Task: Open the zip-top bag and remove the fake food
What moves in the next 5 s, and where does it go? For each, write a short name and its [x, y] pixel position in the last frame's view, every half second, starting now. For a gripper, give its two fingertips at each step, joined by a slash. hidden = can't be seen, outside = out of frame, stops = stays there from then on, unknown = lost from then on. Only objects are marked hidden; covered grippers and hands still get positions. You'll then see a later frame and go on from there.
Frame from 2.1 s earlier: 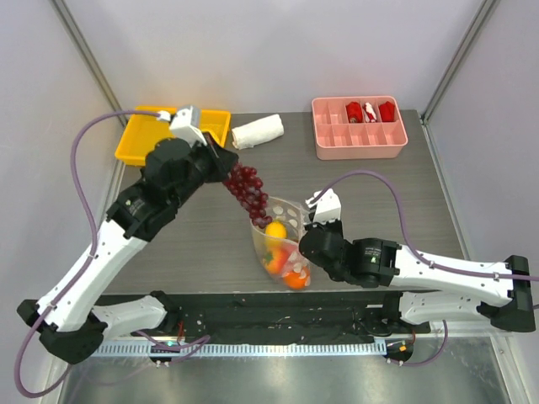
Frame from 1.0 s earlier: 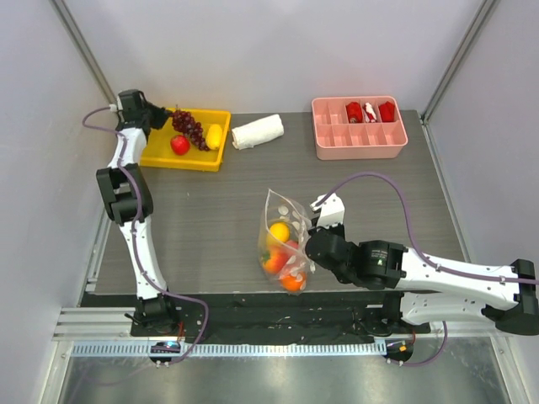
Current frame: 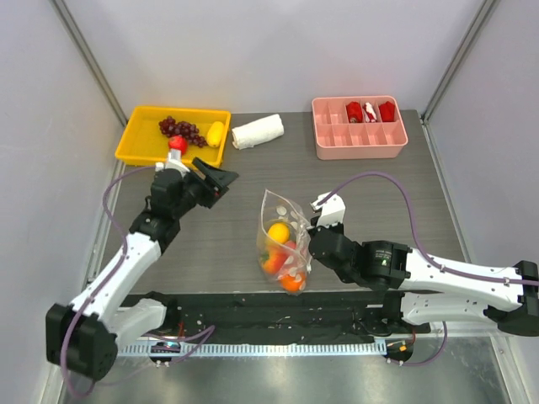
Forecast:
clear polka-dot zip-top bag: [283, 242] [282, 242] [282, 244] [283, 247] [283, 251] [287, 255] [285, 256] [282, 256] stops
red-orange tomato: [272, 260] [272, 260] [272, 260] [275, 264] [277, 269] [281, 273] [278, 264] [272, 251] [243, 207] [196, 160] [155, 126]
yellow lemon: [278, 234] [277, 233] [277, 236] hidden hidden [283, 248] [276, 246] [269, 251] stops
orange fruit: [292, 280] [291, 279] [293, 279] [299, 277] [302, 279] [306, 282] [304, 281] [301, 281] stops
robot's left gripper: [228, 187]/[236, 174] [283, 228]/[289, 228] [284, 220]/[287, 220] [278, 238]/[289, 235] [269, 255]/[288, 258] [269, 263]/[290, 271] [269, 262]/[290, 269] [265, 242]/[283, 252] [245, 207]/[259, 202] [180, 164]/[178, 143] [148, 135]/[143, 116]
robot's right gripper: [311, 231]/[312, 231] [304, 231]/[304, 231] [299, 229]/[300, 229] [293, 228]/[293, 228] [294, 232]/[294, 232] [292, 236]/[293, 235] [294, 238]/[294, 238] [302, 232]/[302, 232] [306, 233]/[306, 233] stops

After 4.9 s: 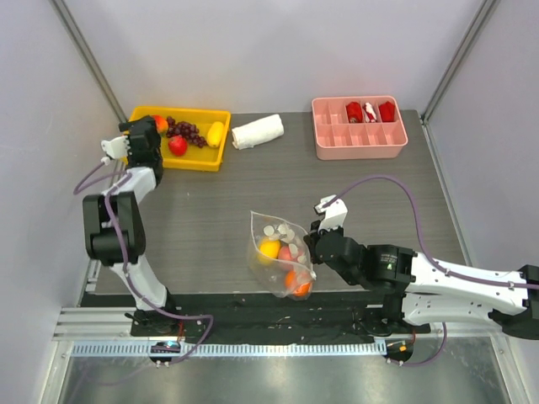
clear polka-dot zip-top bag: [281, 254] [282, 254] [282, 254] [280, 253] [282, 254] [285, 253] [288, 252] [292, 255] [291, 260] [296, 266] [296, 266]
red-orange tomato: [157, 125] [147, 126] hidden [138, 145] stops
yellow lemon: [269, 250] [269, 250] [269, 250] [269, 249] [269, 250] [269, 251] hidden hidden hidden hidden [294, 245]
orange fruit: [298, 284] [298, 284] [298, 284] [298, 284] [301, 282] [305, 277] [311, 275] [318, 277] [318, 280] [321, 286] [319, 287]
robot's left gripper: [150, 138]/[146, 118] [143, 139]/[139, 116] [153, 164]/[149, 138] [231, 190]/[243, 176] [285, 224]/[291, 226] [290, 230]/[292, 230] [285, 246]/[296, 246] [283, 253]/[306, 250] [282, 261]/[303, 255] [287, 268]/[301, 258] [280, 268]/[298, 261]
robot's right gripper: [306, 237]/[306, 237] [307, 238]/[308, 238] [307, 237]/[307, 237] [305, 234]/[306, 234] [303, 233]/[304, 233] [303, 229]/[304, 229] [299, 232]/[299, 232] [288, 242]/[288, 242] [274, 252]/[274, 252] [271, 259]/[272, 258] [279, 256]/[279, 256]

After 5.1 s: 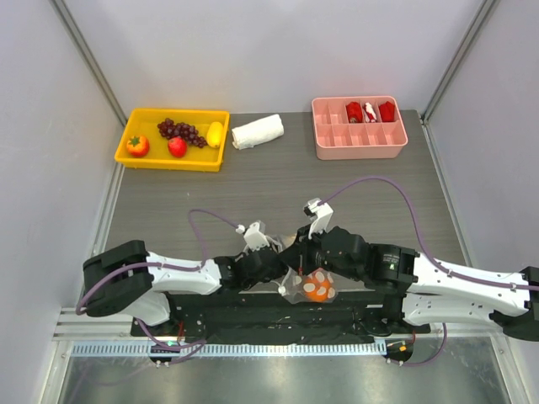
clear polka-dot zip-top bag: [296, 265] [298, 262] [302, 258] [303, 259] [298, 261] [293, 264] [289, 267] [289, 266] [290, 264] [290, 257] [283, 247]
pink peach: hidden hidden hidden hidden hidden hidden [303, 264] [304, 265] [304, 265] [298, 257] [292, 250]
yellow lemon: [294, 245] [298, 242] [302, 238] [303, 239] hidden hidden [292, 246] [292, 245] [291, 244] [290, 236] [283, 231]
orange fruit: [318, 287] [317, 286] [319, 283] [322, 282] [314, 285] [311, 287] [308, 289] [306, 289] [306, 288] [303, 284] [296, 275]
robot's left gripper: [283, 264]/[298, 259] [279, 255]/[296, 253] [290, 246]/[300, 247] [301, 248]/[301, 248] [295, 264]/[309, 265] [282, 269]/[297, 270] [280, 268]/[297, 267] [286, 269]/[305, 267] [290, 268]/[308, 267] [287, 261]/[306, 262] [277, 241]/[296, 240]
robot's right gripper: [279, 256]/[279, 255] [288, 252]/[288, 252] [301, 251]/[301, 250] [304, 242]/[304, 242] [280, 232]/[281, 232] [290, 246]/[315, 236] [337, 245]/[342, 245] [314, 256]/[314, 256] [308, 259]/[308, 259] [307, 257]/[314, 257] [302, 261]/[325, 257]

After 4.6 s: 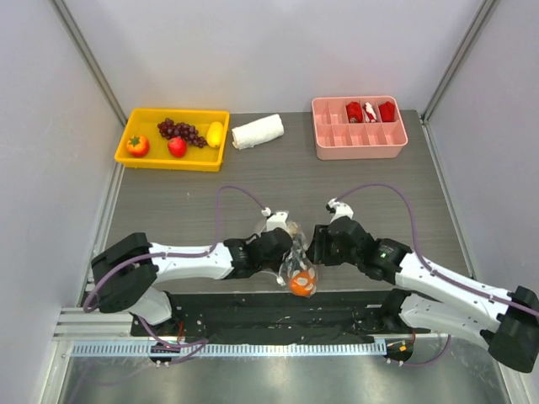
clear polka-dot zip-top bag: [290, 256] [282, 246] [279, 242] [285, 241] [286, 237] [282, 240] [284, 238] [281, 240] [270, 251] [267, 257] [267, 256]
pink peach: [296, 256] [291, 249] [288, 246] [274, 237] [231, 199] [172, 145] hidden [156, 153] hidden [153, 159] [154, 159]
yellow lemon: [290, 235] [282, 230] [280, 231] [284, 235] stops
orange fruit: [302, 283] [295, 274] [293, 265] [297, 258] [302, 255] stops
robot's left gripper: [286, 260]/[305, 262] [276, 241]/[295, 240] [281, 252]/[299, 253] [266, 250]/[285, 254] [235, 215]/[254, 218] [173, 161]/[193, 152] [136, 139]/[150, 126] [152, 160]/[169, 142] [179, 176]/[198, 161] [217, 237]/[222, 236] [229, 277]/[237, 270]
robot's right gripper: [305, 255]/[317, 254] [302, 265]/[325, 261] [290, 271]/[307, 266] [314, 254]/[314, 254] [318, 256]/[319, 256] [319, 254]/[320, 254] [320, 255]/[320, 255] [319, 255]/[319, 255] [313, 252]/[326, 251] [307, 249]/[330, 244] [281, 268]/[304, 250]

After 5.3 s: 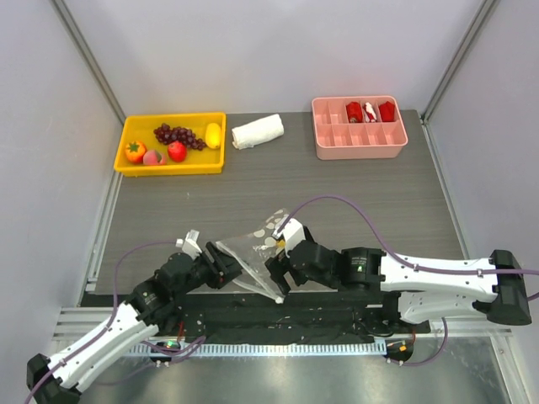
clear polka-dot zip-top bag: [265, 255] [274, 244] [284, 238] [278, 249] [278, 255] [280, 255] [280, 253] [280, 252] [281, 252] [271, 250] [245, 252]
yellow lemon: [288, 237] [290, 233] [296, 229] [285, 248] [291, 253] [301, 248] [299, 249] [296, 251] [290, 252] [272, 254] [252, 255]
orange fruit: hidden hidden [311, 245] [298, 268] [299, 276] [304, 273] [301, 273] [301, 276] [302, 278] [288, 274] [246, 272]
robot's left gripper: [241, 270]/[247, 262] [259, 253]/[268, 246] [272, 242]/[281, 236] [276, 240]/[279, 239] [273, 255]/[285, 253] [271, 255]/[284, 252] [276, 252]/[292, 249] [283, 253]/[299, 250] [285, 251]/[300, 250] [265, 251]/[281, 250] [233, 251]/[252, 252]
robot's right gripper: [272, 275]/[295, 254] [269, 268]/[293, 245] [288, 245]/[289, 245] [273, 244]/[273, 244] [262, 253]/[272, 247] [316, 220]/[333, 218] [325, 235]/[327, 235] [303, 242]/[304, 242] [306, 242]/[306, 242] [308, 241]/[323, 240] [302, 248]/[323, 245]

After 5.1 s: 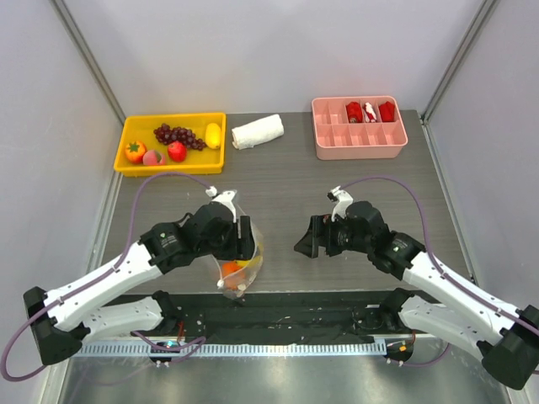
clear polka-dot zip-top bag: [237, 252] [268, 247] [278, 247] [280, 248] [284, 249] [296, 250] [317, 231] [308, 232] [295, 237] [281, 232] [284, 234]
yellow lemon: [247, 255] [275, 220] [207, 179] [191, 153] [195, 148] hidden [204, 157] stops
orange fruit: [232, 273] [258, 266] [264, 267] [263, 268] [267, 268] [278, 269] [326, 235] [322, 235] [304, 245] [303, 238] [307, 231]
robot's left gripper: [240, 250]/[258, 251] [265, 217]/[284, 218] [199, 176]/[219, 171] [184, 145]/[197, 134] [188, 161]/[203, 147] [240, 176]/[254, 172] [299, 230]/[304, 232] [302, 242]/[303, 243] [292, 233]/[295, 233] [264, 245]/[269, 245] [270, 243]/[278, 241]
robot's right gripper: [295, 248]/[315, 243] [290, 236]/[308, 227] [293, 240]/[312, 233] [295, 241]/[311, 235] [294, 241]/[311, 236] [313, 230]/[313, 230] [302, 219]/[302, 218] [292, 215]/[292, 215] [281, 217]/[282, 217] [282, 225]/[304, 222] [325, 221]/[331, 222]

